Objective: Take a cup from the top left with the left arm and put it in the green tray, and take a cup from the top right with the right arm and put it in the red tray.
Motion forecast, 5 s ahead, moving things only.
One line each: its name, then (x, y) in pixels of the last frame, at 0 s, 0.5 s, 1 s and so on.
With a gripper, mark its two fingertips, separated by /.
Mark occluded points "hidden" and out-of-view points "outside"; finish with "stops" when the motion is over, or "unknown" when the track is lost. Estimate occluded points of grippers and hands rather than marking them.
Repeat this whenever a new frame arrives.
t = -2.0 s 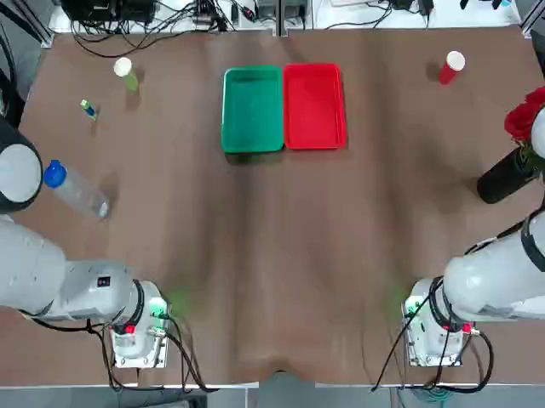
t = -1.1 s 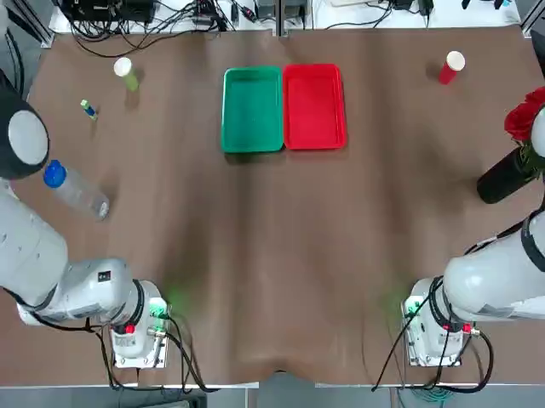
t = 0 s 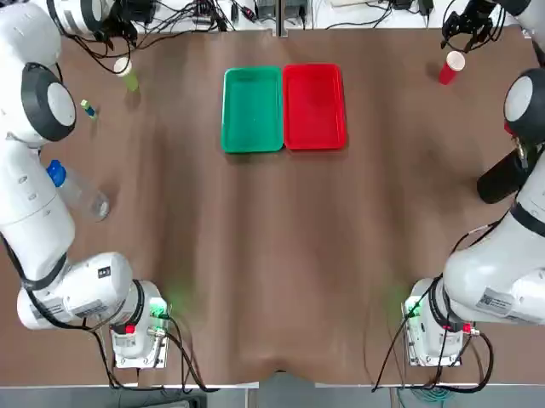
green paper cup: (126, 74) (126, 74) (126, 74) (132, 67) (139, 59) (160, 57) (199, 69) (235, 96) (243, 105) stops
red paper cup: (452, 67) (452, 67) (452, 67) (452, 67) (452, 68) (451, 69) (446, 70) (428, 58) (388, 58) (338, 71) (318, 90)
left gripper: (112, 49)/(135, 45) (117, 60)/(139, 58) (122, 70)/(138, 66) (126, 63)/(143, 60) (131, 53)/(149, 51) (150, 49)/(169, 48) (190, 59)/(208, 59) (228, 87)/(246, 88) (235, 97)/(253, 99) (237, 99)/(258, 99) (234, 86)/(259, 80)
right gripper: (443, 46)/(467, 51) (438, 51)/(461, 52) (435, 57)/(458, 56) (436, 61)/(456, 59) (437, 64)/(455, 63) (440, 67)/(455, 66) (438, 68)/(452, 66) (419, 50)/(436, 49) (380, 46)/(397, 45) (330, 59)/(348, 59) (309, 83)/(328, 83)

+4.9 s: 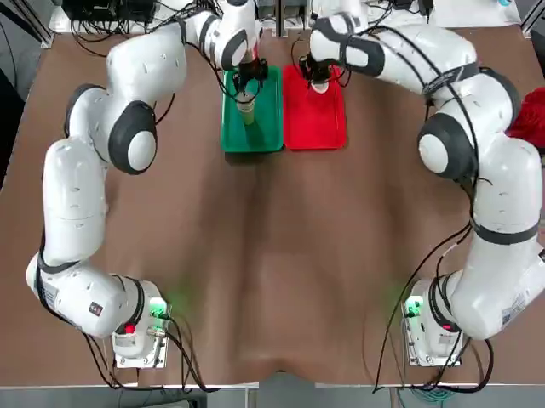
red paper cup: (318, 89) (318, 95) (316, 101) (312, 103) stops
left gripper: (237, 92)/(261, 88) (221, 62)/(250, 51) (182, 37)/(211, 24) (122, 21)/(152, 11) outside outside outside outside outside outside outside
right gripper: (309, 82)/(328, 82) (309, 89)/(329, 89) (306, 96)/(326, 96) (303, 97)/(323, 99) (299, 95)/(324, 97) (299, 90)/(324, 93) (327, 65)/(351, 70) outside outside outside outside

